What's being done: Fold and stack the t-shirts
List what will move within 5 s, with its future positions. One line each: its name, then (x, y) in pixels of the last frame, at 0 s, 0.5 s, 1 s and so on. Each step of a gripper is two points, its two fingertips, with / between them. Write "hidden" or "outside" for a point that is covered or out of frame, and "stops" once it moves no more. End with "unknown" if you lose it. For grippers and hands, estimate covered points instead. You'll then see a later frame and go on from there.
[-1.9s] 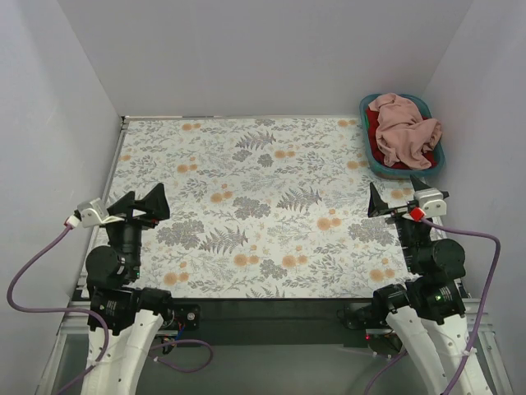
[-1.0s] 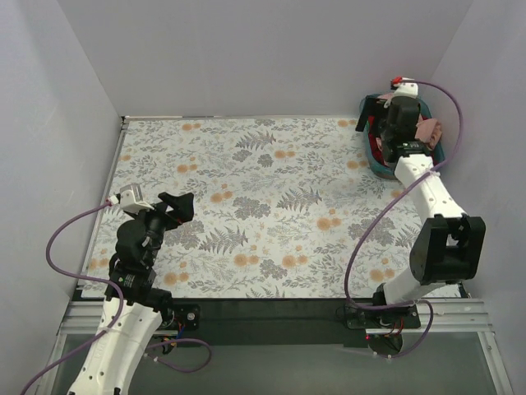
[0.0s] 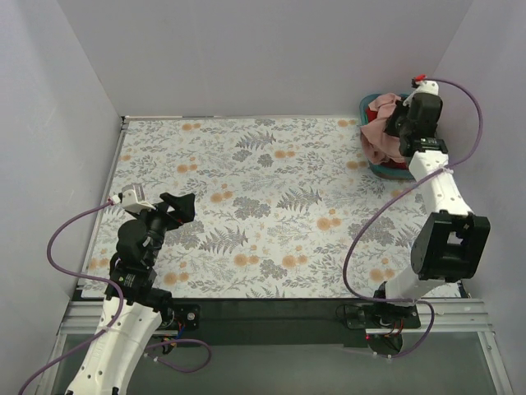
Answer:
pink t-shirt: (390, 130) (284, 168) (257, 192) (256, 193) (257, 192) (260, 188) (266, 184) (266, 184) (267, 184) (268, 184) (262, 186)
robot's left gripper: (170, 201)/(194, 193) (170, 201)/(194, 193) (183, 215)/(205, 202) (182, 242)/(200, 220) (182, 254)/(193, 239) (166, 217)/(177, 205) (161, 214)/(176, 196) (178, 231)/(185, 220) (181, 224)/(182, 223) (165, 209)/(166, 208) (161, 206)/(163, 204)
robot's right gripper: (389, 120)/(389, 120) (262, 144)/(268, 142) (275, 176)/(289, 171) (312, 185)/(326, 185) (313, 188)/(326, 188) (317, 196)/(330, 198) (320, 196)/(334, 197) (320, 204)/(334, 205) (326, 208)/(341, 210) (348, 204)/(362, 211) (343, 210)/(344, 211)

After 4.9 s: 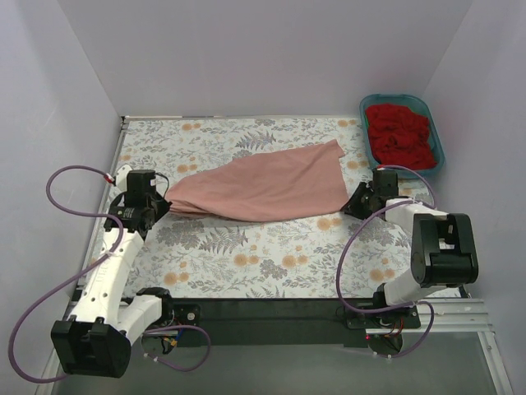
pink t-shirt: (268, 184) (228, 194) (234, 193) (241, 192) (262, 187) (262, 187) (262, 187) (262, 187) (262, 187) (264, 186) (272, 183)
robot's left gripper: (162, 207)/(163, 205) (124, 175)/(125, 173) (142, 177)/(144, 176) (141, 171)/(143, 170) (149, 184)/(165, 168) (162, 227)/(181, 211) (167, 224)/(188, 212) (168, 220)/(192, 207) (183, 226)/(204, 211) (203, 237)/(220, 219) (219, 229)/(239, 212)
robot's right gripper: (342, 209)/(345, 211) (360, 183)/(360, 183) (300, 202)/(306, 202) (288, 201)/(293, 201) (328, 180)/(337, 183) (311, 200)/(323, 200) (310, 211)/(322, 211) (310, 214)/(322, 214) (302, 214)/(311, 214) (258, 213)/(265, 212) (281, 190)/(288, 191)

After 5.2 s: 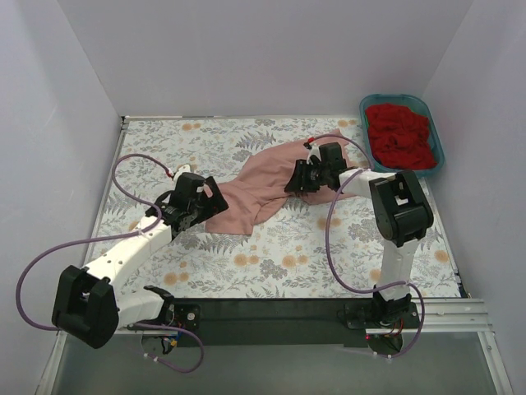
pink t-shirt: (278, 181) (278, 181) (278, 181) (278, 181) (278, 181) (279, 180) (282, 179) (282, 179) (281, 181) (274, 189) (264, 193)
robot's left gripper: (203, 216)/(227, 204) (198, 225)/(223, 223) (210, 221)/(229, 222) (213, 230)/(231, 228) (217, 230)/(223, 229) (201, 206)/(202, 205) (186, 199)/(188, 198) (184, 199)/(186, 198) (178, 201)/(180, 200) (157, 195)/(159, 194) (172, 192)/(174, 191)
robot's right gripper: (285, 189)/(292, 189) (292, 193)/(299, 192) (294, 196)/(301, 194) (294, 196)/(302, 194) (296, 201)/(305, 199) (331, 194)/(344, 196) (349, 203)/(363, 210) (344, 192)/(354, 200) (350, 197)/(350, 197) (367, 188)/(367, 188) (344, 169)/(350, 171)

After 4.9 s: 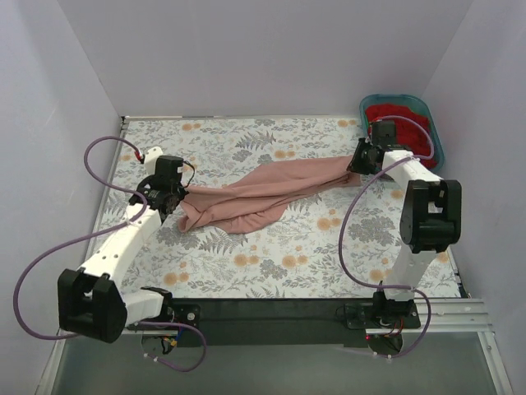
pink t-shirt: (265, 193) (263, 193) (262, 193) (262, 193) (262, 193) (262, 193) (262, 193) (259, 185) (250, 164) (239, 134) (229, 175)
robot's left gripper: (173, 192)/(175, 191) (167, 193)/(169, 192) (166, 192)/(168, 191) (165, 192)/(167, 191) (165, 191)/(166, 190) (165, 191)/(167, 190) (165, 191)/(166, 190) (165, 191)/(167, 190) (141, 122)/(143, 121) (70, 84)/(72, 82) (29, 78)/(32, 76)
robot's right gripper: (348, 168)/(351, 169) (340, 173)/(345, 175) (330, 161)/(335, 162) (335, 162)/(342, 164) (335, 174)/(345, 178) (330, 172)/(340, 176) (331, 172)/(338, 175) (335, 176)/(335, 176) (358, 122)/(358, 122) (395, 96)/(395, 96) (419, 91)/(419, 91)

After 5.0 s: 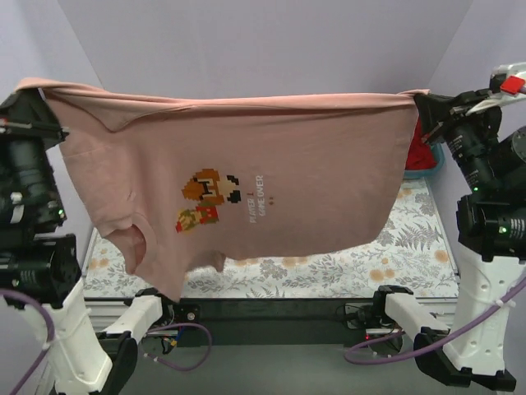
pink t-shirt: (228, 178) (270, 224) (271, 206) (271, 205) (273, 210) (274, 213) stops
robot's left gripper: (29, 78)/(32, 76) (163, 142)/(165, 141) (174, 142)/(176, 141) (174, 147)/(175, 145) (182, 171)/(183, 170) (188, 181)/(189, 179) (195, 208)/(196, 206) (190, 221)/(197, 206) (179, 212)/(190, 195) (181, 220)/(189, 209) (179, 234)/(188, 223)
robot's right gripper: (419, 91)/(419, 91) (362, 144)/(362, 144) (348, 141)/(348, 141) (351, 132)/(351, 132) (352, 138)/(352, 138) (355, 140)/(355, 140) (353, 147)/(353, 147) (349, 144)/(360, 145) (325, 153)/(336, 153) (250, 201)/(259, 195) (210, 220)/(215, 208)

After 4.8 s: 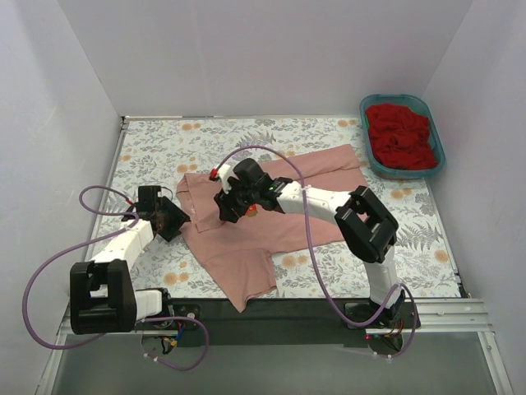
pink t-shirt: (275, 216) (275, 216) (275, 217) (272, 219) (268, 220) (268, 220) (268, 220) (268, 220) (261, 219) (254, 218) (253, 218)
robot's left gripper: (180, 231)/(189, 220) (181, 234)/(187, 226) (182, 233)/(183, 232) (175, 236)/(176, 234) (172, 235)/(174, 234) (166, 237)/(172, 228) (167, 197)/(176, 185) (176, 197)/(180, 192) (172, 198)/(173, 197) (163, 188)/(164, 187) (154, 179)/(173, 165)
robot's right gripper: (221, 217)/(227, 207) (211, 220)/(215, 207) (215, 215)/(215, 215) (214, 213)/(214, 213) (215, 220)/(215, 220) (218, 229)/(219, 219) (290, 162)/(299, 157) (310, 161)/(319, 160) (321, 162)/(330, 163) (317, 168)/(326, 169) (312, 160)/(323, 161)

